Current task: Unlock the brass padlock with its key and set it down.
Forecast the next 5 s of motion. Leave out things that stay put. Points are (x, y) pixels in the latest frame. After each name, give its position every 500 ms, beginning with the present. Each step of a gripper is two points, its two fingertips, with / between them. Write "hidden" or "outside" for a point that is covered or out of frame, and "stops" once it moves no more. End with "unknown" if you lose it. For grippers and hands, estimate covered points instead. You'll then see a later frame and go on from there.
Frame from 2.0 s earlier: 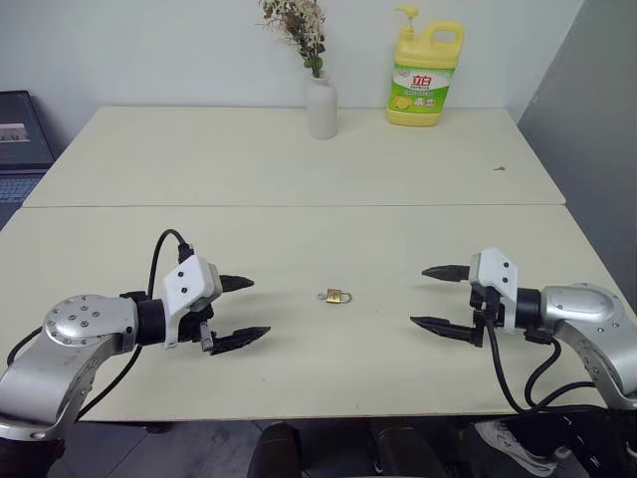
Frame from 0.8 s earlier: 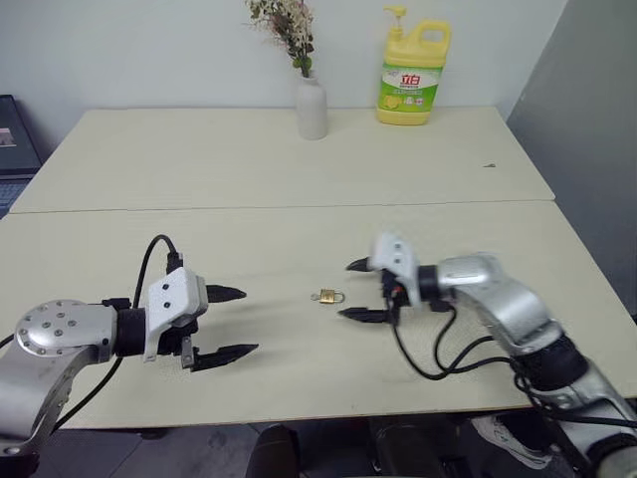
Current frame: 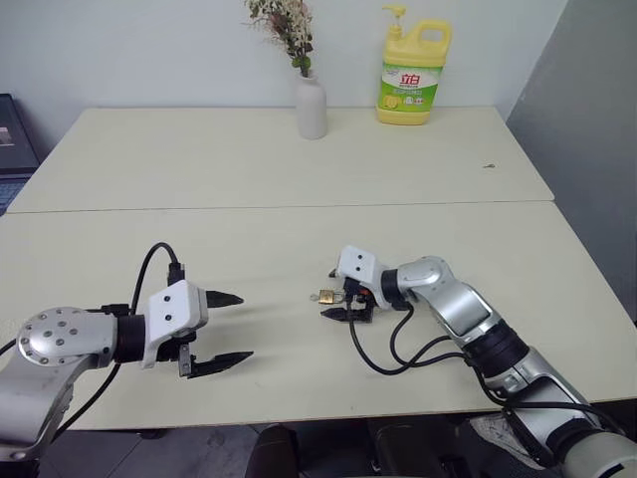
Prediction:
brass padlock: (330, 297) (331, 294) (399, 273) (394, 256) (386, 251) (385, 251) (386, 252) (387, 254) (386, 255) (384, 257) (382, 259)
small silver key: (315, 298) (317, 296) (384, 271) (378, 252) (369, 248) (369, 250) (369, 250) (369, 251) (367, 253) (365, 256) (362, 257)
left gripper: (244, 301)/(254, 353) (250, 297)/(260, 349) (307, 252)/(318, 295) (356, 228)/(367, 268) (362, 239)/(369, 267) (371, 247)/(373, 255) (373, 249)/(374, 253) (372, 249)/(373, 253) (368, 242)/(373, 257) (362, 233)/(372, 263) (370, 239)/(378, 268)
right gripper: (328, 275)/(320, 313) (325, 289)/(321, 302) (393, 264)/(390, 278) (388, 244)/(387, 261) (379, 240)/(378, 257) (378, 240)/(377, 258) (379, 241)/(377, 259) (379, 242)/(377, 260) (377, 244)/(376, 262) (374, 246)/(374, 265) (371, 247)/(371, 266)

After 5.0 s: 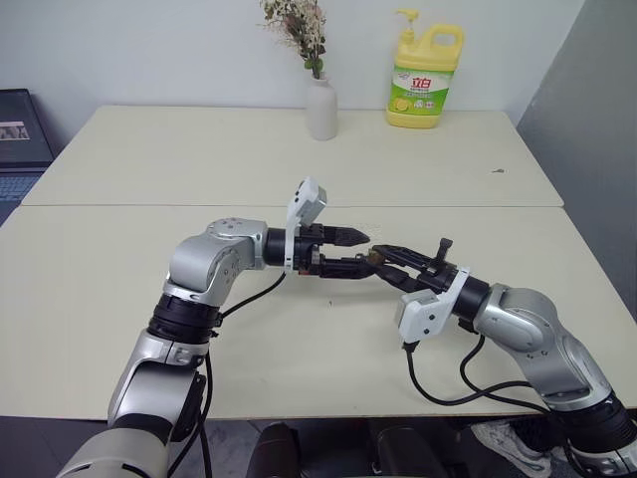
brass padlock: (382, 259) (382, 258) (384, 256) (381, 254) (382, 257) (378, 264) (377, 269) (374, 276) (374, 278) (371, 282) (367, 290)
left gripper: (370, 239)/(378, 268) (376, 249)/(381, 259) (376, 250)/(381, 257) (372, 247)/(377, 255) (374, 249)/(377, 258) (370, 256)/(372, 265) (370, 260)/(372, 270) (367, 266)/(370, 276) (368, 266)/(370, 276) (365, 271)/(368, 280) (360, 277)/(366, 288)
right gripper: (371, 247)/(371, 266) (370, 247)/(369, 266) (374, 241)/(369, 268) (410, 246)/(400, 277) (393, 266)/(391, 274) (388, 261)/(388, 264) (385, 263)/(385, 267) (381, 272)/(381, 276) (382, 276)/(381, 280) (397, 282)/(395, 295) (416, 288)/(413, 318)

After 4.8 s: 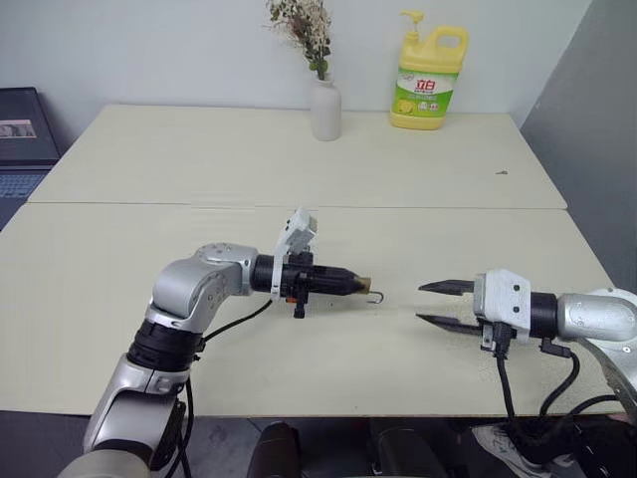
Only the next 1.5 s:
left gripper: (360, 278)/(364, 286) (360, 276)/(368, 290) (359, 275)/(372, 295) (348, 266)/(364, 296)
right gripper: (418, 288)/(415, 314) (413, 289)/(409, 325) (409, 290)/(403, 337) (406, 293)/(399, 349)

